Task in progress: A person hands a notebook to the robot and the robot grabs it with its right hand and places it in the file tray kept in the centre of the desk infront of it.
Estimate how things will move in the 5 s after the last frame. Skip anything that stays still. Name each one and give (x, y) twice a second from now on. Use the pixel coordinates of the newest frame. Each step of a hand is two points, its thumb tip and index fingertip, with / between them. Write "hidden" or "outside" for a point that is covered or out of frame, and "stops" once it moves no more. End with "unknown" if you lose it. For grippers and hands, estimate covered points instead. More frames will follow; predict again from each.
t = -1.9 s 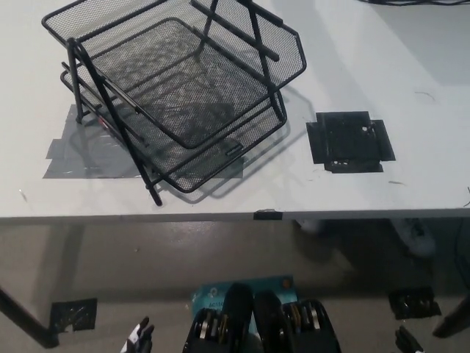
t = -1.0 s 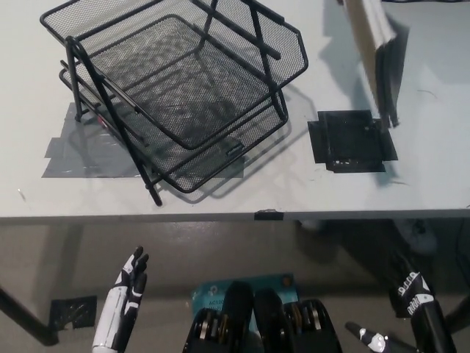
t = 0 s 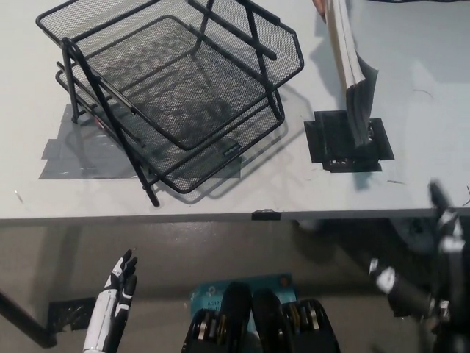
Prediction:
purple spiral notebook: (352, 60) (361, 57) (352, 51) (326, 50) (369, 43) (432, 20) hidden (200, 25) (194, 29) (199, 47) (220, 76)
right robot hand: (363, 257)/(433, 182) (361, 149)/(449, 48) (304, 110)/(375, 15) (292, 106)/(334, 29) (347, 72)/(387, 36) (408, 24)/(443, 15) (416, 5)/(442, 0) (300, 28)/(299, 0) (249, 37)/(232, 1) (256, 56)/(235, 22) (273, 81)/(253, 48)
human hand: (325, 21)/(344, 2) (332, 12)/(350, 0) (325, 2)/(345, 0) outside (343, 21)/(352, 4) outside outside outside outside outside outside

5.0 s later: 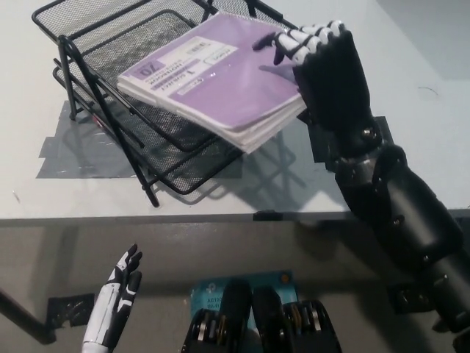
purple spiral notebook: (220, 76) (223, 85) (197, 53) (176, 16) (171, 36) (185, 42) (198, 40) (198, 45) (195, 58) (210, 75) (214, 79)
black mesh sliding file tray: (175, 53) (175, 53) (159, 39) (159, 39) (159, 39) (160, 40) (162, 40) (162, 40) (162, 40) (172, 51) (175, 54)
left robot hand: (138, 271)/(135, 244) (140, 271)/(137, 244) (142, 270)/(138, 243) (142, 270)/(138, 243) (142, 270)/(138, 244) (142, 271)/(138, 245) (143, 273)/(139, 249) (144, 272)/(139, 249) (147, 259)/(141, 237) (148, 249)/(143, 228) (149, 246)/(144, 225)
right robot hand: (273, 81)/(253, 48) (281, 94)/(263, 68) (239, 59)/(225, 26) (217, 31)/(216, 1) (215, 51)/(206, 16) (236, 55)/(227, 10) (252, 54)/(245, 1) (257, 68)/(244, 0) (283, 106)/(250, 39) (322, 131)/(268, 68) (379, 143)/(320, 65)

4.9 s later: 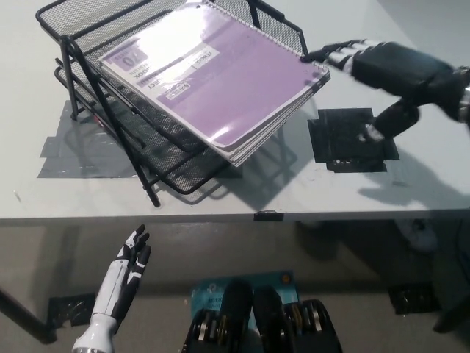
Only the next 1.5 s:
left robot hand: (148, 246)/(143, 225) (151, 246)/(149, 226) (165, 278)/(167, 257) (156, 302)/(149, 274)
right robot hand: (362, 137)/(300, 59) (446, 167)/(400, 92) (407, 277)/(438, 149) (388, 309)/(402, 263)

